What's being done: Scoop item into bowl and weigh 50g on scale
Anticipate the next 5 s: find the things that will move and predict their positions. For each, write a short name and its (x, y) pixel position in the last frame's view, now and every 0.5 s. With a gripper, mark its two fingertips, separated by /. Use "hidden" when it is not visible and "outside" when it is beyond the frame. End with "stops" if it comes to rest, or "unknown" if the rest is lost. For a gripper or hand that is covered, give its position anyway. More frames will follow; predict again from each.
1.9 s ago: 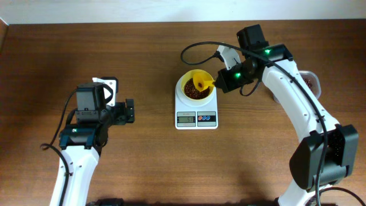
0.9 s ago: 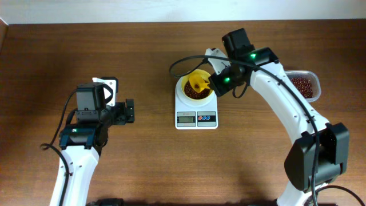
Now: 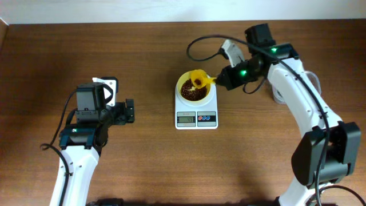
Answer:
yellow measuring scoop: (206, 80) (207, 78) (208, 76) (206, 77) (204, 78) (200, 77) (203, 74) (199, 73) (198, 73) (206, 75) (204, 75)
robot's right gripper: (217, 81)/(218, 81) (234, 69)/(234, 69) (218, 75)/(218, 75) (218, 79)/(219, 79) (214, 79)/(214, 79) (211, 79)/(212, 79) (214, 77)/(214, 76) (211, 75)/(211, 75) (212, 75)/(212, 74) (217, 77)/(218, 77) (219, 75)/(219, 75)

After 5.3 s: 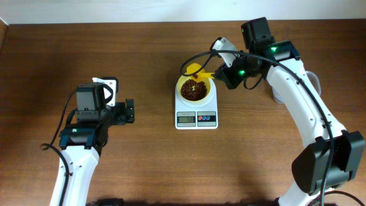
yellow measuring scoop: (203, 74) (221, 64) (240, 55) (253, 44) (259, 32) (265, 19) (261, 18) (253, 16) (235, 26) (220, 49) (211, 72)
robot's left gripper: (100, 104)/(130, 104) (100, 104)/(130, 104) (100, 104)/(130, 104) (100, 104)/(130, 104) (100, 104)/(130, 104) (100, 104)/(130, 104) (98, 104)/(128, 104) (141, 104)/(164, 120) (138, 95)/(164, 112) (144, 97)/(168, 111) (141, 97)/(165, 111)
robot's right gripper: (216, 76)/(216, 76) (213, 72)/(213, 72) (228, 64)/(228, 64) (259, 53)/(259, 53) (267, 32)/(267, 32) (269, 28)/(269, 28) (273, 26)/(273, 26) (262, 26)/(262, 26) (254, 30)/(254, 30) (236, 54)/(236, 54) (220, 78)/(220, 78)

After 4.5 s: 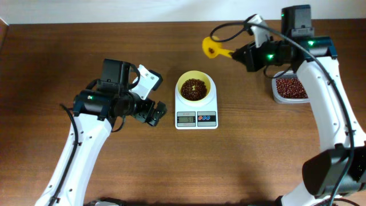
yellow measuring scoop: (220, 50) (210, 74) (206, 77) (197, 82) (198, 87) (201, 91) (204, 89) (206, 84) (219, 75) (260, 64) (312, 80)
robot's right gripper: (233, 56)/(233, 56) (220, 78)/(220, 78) (217, 79)/(217, 79) (204, 83)/(204, 83) (212, 83)/(212, 83) (209, 94)/(209, 94) (217, 90)/(217, 90) (215, 81)/(215, 81) (224, 82)/(224, 82) (286, 63)/(286, 63) (328, 86)/(328, 86)

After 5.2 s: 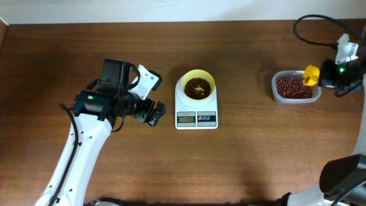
yellow measuring scoop: (316, 76) hidden (311, 84) (310, 88) (306, 96) (304, 98) hidden (304, 98) stops
robot's right gripper: (320, 82)/(321, 82) (314, 79)/(314, 79) (307, 82)/(314, 85) (293, 76)/(316, 88) (300, 93)/(325, 107) (294, 90)/(323, 102) (264, 106)/(296, 114) (279, 95)/(314, 101) (262, 115)/(291, 113) (264, 123)/(293, 121) (260, 123)/(289, 120)

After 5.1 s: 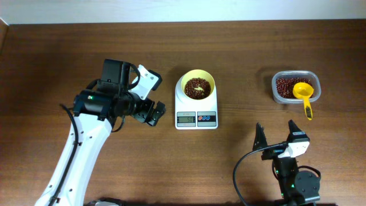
robot's left gripper: (141, 97)/(165, 111) (141, 97)/(165, 111) (141, 97)/(165, 111) (141, 97)/(165, 111) (141, 97)/(165, 111) (142, 97)/(166, 112) (117, 109)/(148, 125) (101, 117)/(134, 124) (99, 125)/(129, 125) stops

